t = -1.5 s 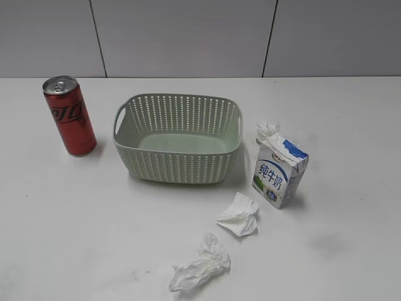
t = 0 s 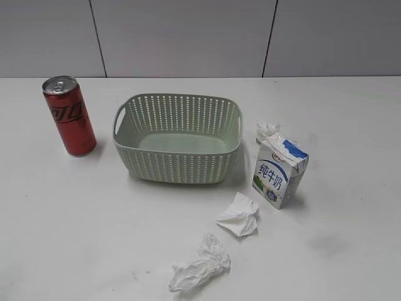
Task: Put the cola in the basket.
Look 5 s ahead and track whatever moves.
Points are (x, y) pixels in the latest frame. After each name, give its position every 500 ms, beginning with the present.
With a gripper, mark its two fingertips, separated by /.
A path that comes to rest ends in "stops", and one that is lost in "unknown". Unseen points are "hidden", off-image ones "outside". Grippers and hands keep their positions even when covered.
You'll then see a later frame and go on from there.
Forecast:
red cola can: (70, 115) (70, 115) (70, 115) (70, 115) (70, 115) (70, 115) (68, 114) (63, 100) (96, 65) (173, 92) (179, 120)
robot's left gripper: outside outside outside (17, 54)/(56, 66) (45, 74)/(80, 86) (54, 91)/(86, 103) (57, 103)/(84, 113) (46, 82)/(75, 92) (84, 34)/(114, 50) (164, 71)/(188, 89) (172, 111)/(193, 128)

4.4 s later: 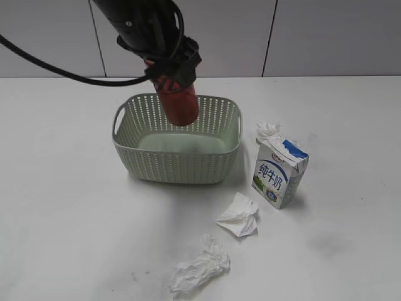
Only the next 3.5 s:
red cola can: (172, 88) (178, 117) (181, 129) stops
robot's left gripper: (162, 63)/(187, 81) (172, 111)/(193, 128) (173, 102)/(200, 121) (134, 18)/(169, 33) (4, 25)/(41, 30) outside outside outside

